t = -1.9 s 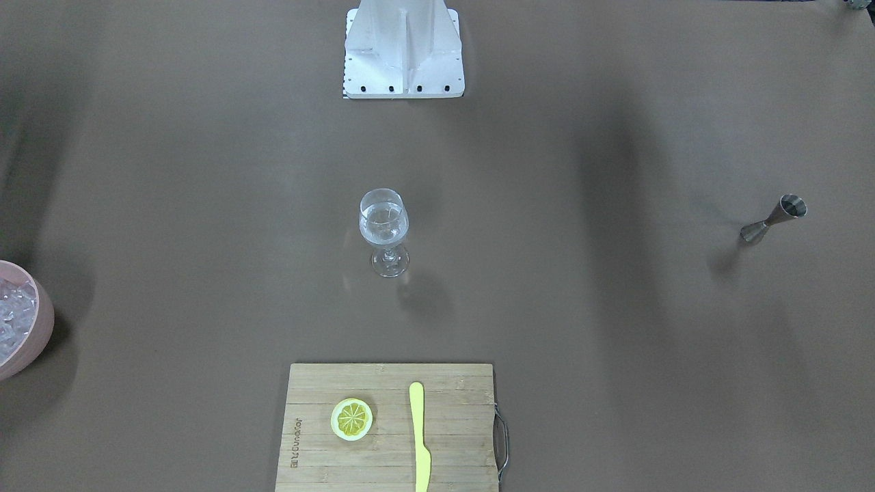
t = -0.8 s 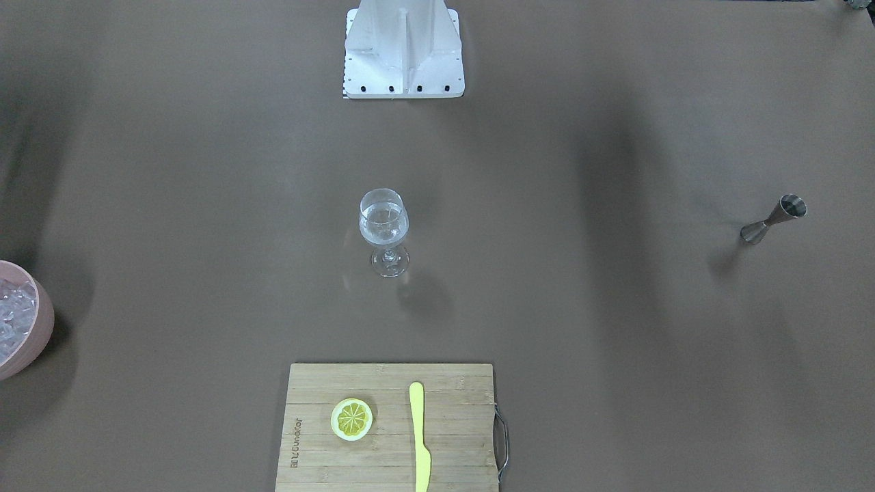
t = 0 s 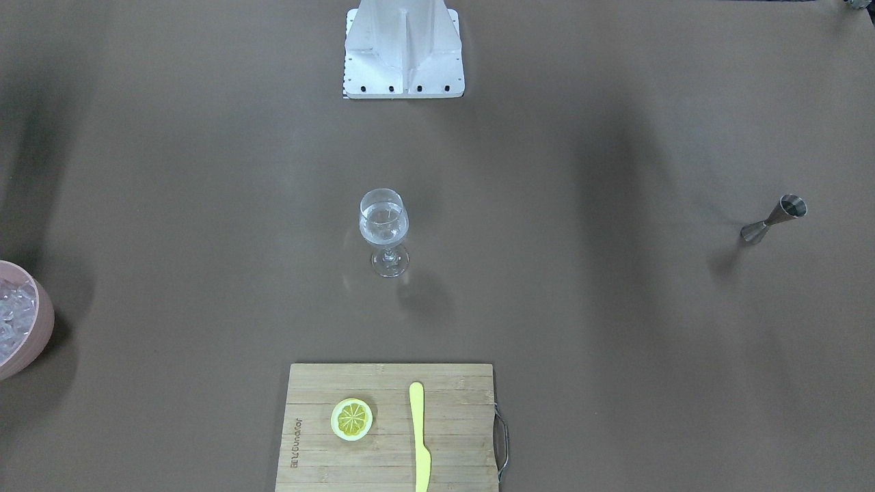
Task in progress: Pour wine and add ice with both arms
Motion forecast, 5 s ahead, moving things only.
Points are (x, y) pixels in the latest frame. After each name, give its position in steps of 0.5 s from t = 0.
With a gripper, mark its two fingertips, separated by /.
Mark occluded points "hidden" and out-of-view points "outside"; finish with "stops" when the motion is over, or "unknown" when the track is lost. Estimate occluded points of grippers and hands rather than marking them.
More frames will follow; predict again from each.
robot's left gripper: outside outside outside outside outside/(834, 154) (869, 166)/(820, 148) (845, 171)/(798, 153) (844, 180)/(796, 159) (849, 201)/(799, 179) (841, 211)/(791, 189) (831, 211)/(783, 188)

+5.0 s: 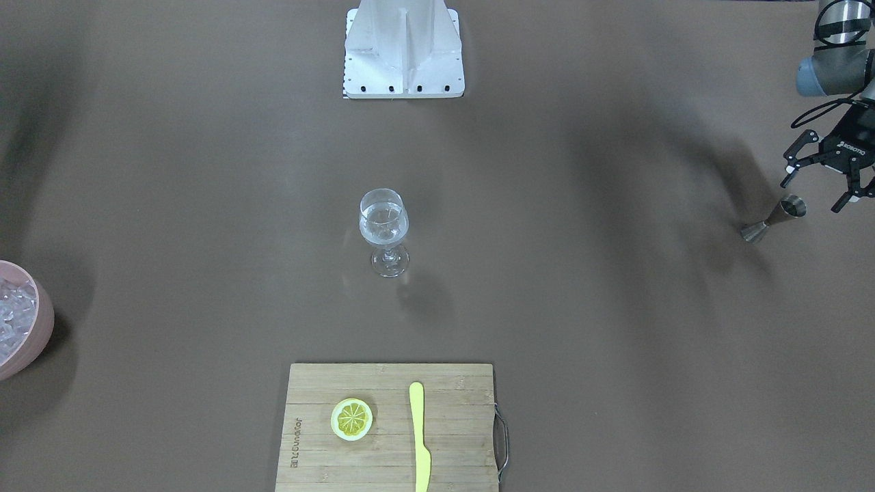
robot's left gripper: (832, 211)/(783, 188) (830, 207)/(782, 185) (823, 211)/(775, 189) (807, 219)/(761, 196) (802, 219)/(758, 197) (800, 214)/(759, 192) (813, 219)/(770, 199) (809, 220)/(766, 200) (798, 214)/(756, 194) (807, 184)/(765, 162) (813, 174)/(773, 151)

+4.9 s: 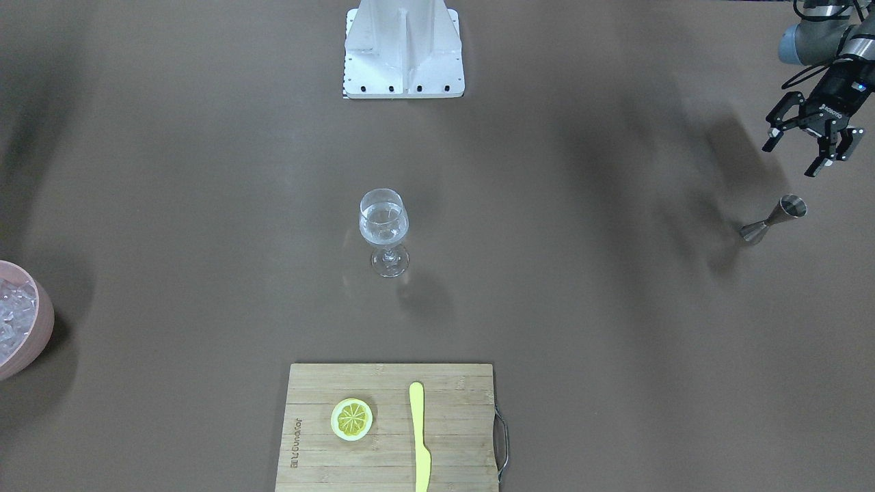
robot's left gripper: (807, 175)/(767, 152) (835, 167)/(793, 147) (842, 171)/(796, 156) (842, 180)/(791, 170) (815, 196)/(759, 196) (766, 193)/(712, 198) (751, 186)/(704, 190) (758, 185)/(714, 186) (777, 188)/(733, 188) (765, 196)/(721, 194) (775, 199)/(730, 197)

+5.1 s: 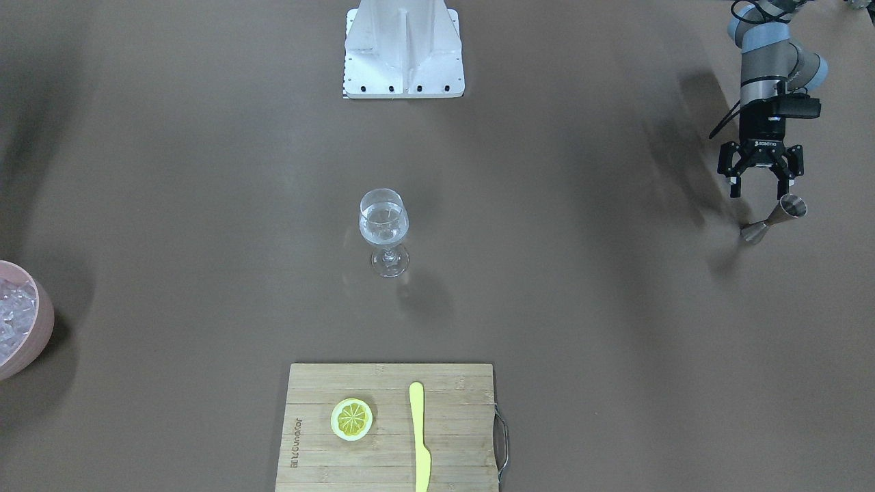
robot's left gripper: (782, 201)/(737, 199) (795, 209)/(750, 209) (797, 218)/(752, 218) (795, 224)/(751, 224) (784, 231)/(749, 230) (786, 229)/(752, 227) (789, 229)/(755, 227) (788, 229)/(755, 228) (787, 230)/(755, 229) (778, 231)/(767, 230) (773, 228)/(763, 226)

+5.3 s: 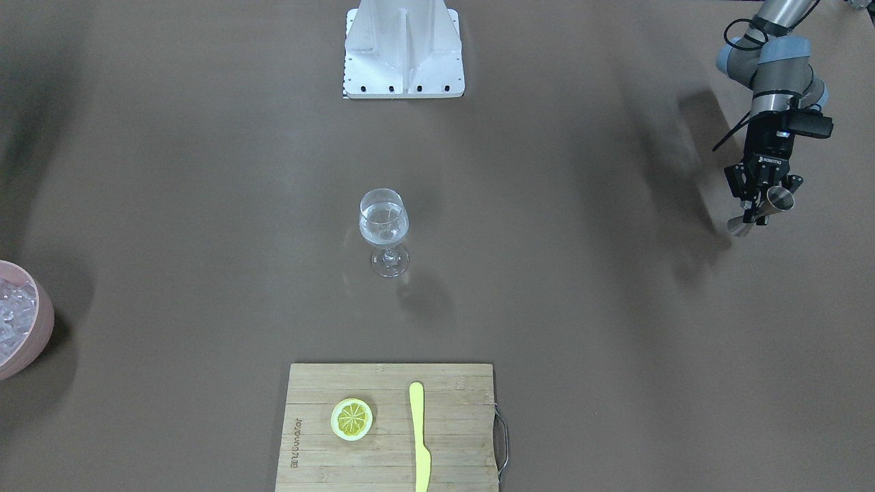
steel double-cone jigger: (762, 210) (727, 202) (658, 197) (579, 188) (521, 173) (478, 163) (435, 154) (415, 156) (413, 162) (415, 168) (417, 175)
robot's left gripper: (760, 226)/(750, 224) (726, 219)/(714, 216) (654, 218)/(643, 213) (564, 211)/(555, 204) (503, 194)/(494, 185) (455, 190)/(448, 181) (433, 177)/(426, 167) (416, 178)/(408, 169) (421, 189)/(412, 181) (426, 194)/(417, 186) (427, 195)/(418, 187)

